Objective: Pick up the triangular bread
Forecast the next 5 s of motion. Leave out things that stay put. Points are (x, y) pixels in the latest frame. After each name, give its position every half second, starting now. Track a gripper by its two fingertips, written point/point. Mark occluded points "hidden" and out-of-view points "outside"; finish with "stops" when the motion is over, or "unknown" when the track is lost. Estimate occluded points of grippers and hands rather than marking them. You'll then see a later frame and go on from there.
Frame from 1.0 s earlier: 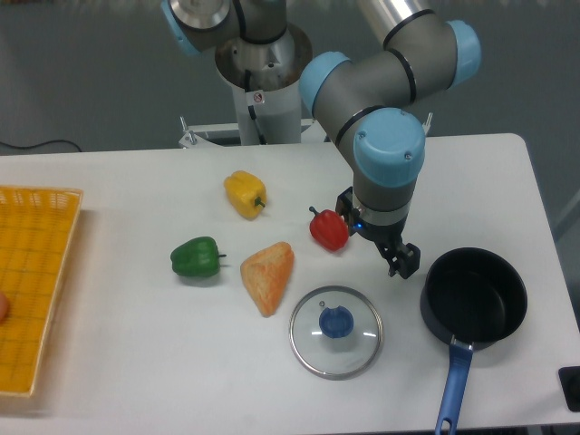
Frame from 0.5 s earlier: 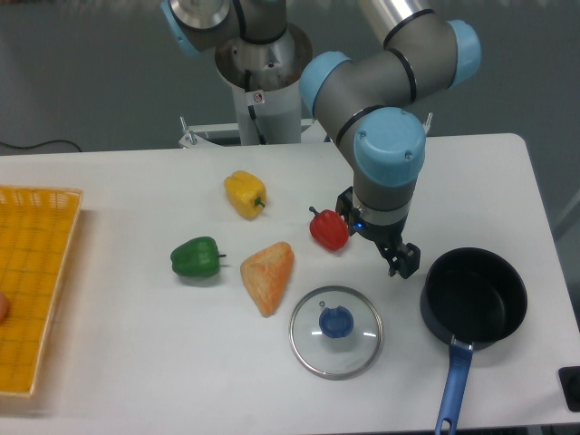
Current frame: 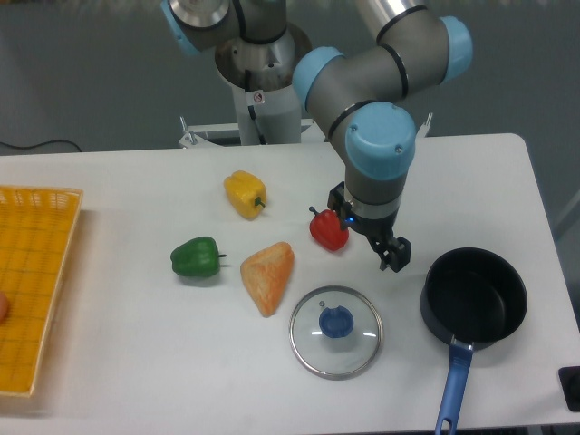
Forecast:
gripper: (384, 265)/(347, 229) (346, 266)/(310, 231) (298, 273)/(267, 240) (289, 275)/(255, 246) (291, 276)/(254, 252) (291, 274)/(254, 251) (288, 277)/(251, 255) (288, 283)/(254, 262) (285, 283)/(255, 264) (272, 280)/(259, 271) (270, 277)/(263, 272)

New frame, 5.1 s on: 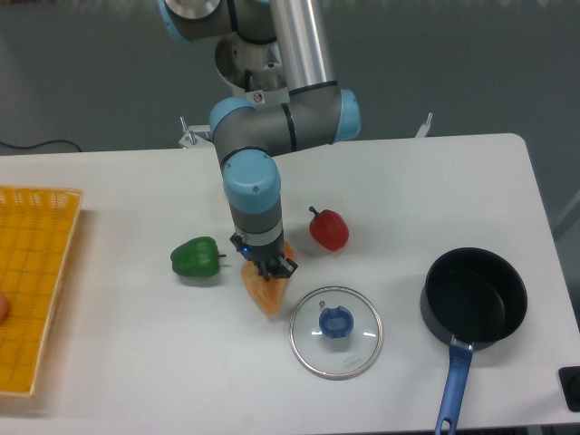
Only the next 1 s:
triangular bread: (269, 274) (272, 271) (283, 264)
gripper: (270, 277)/(264, 273) (272, 273)/(266, 269) (282, 268)/(276, 264)

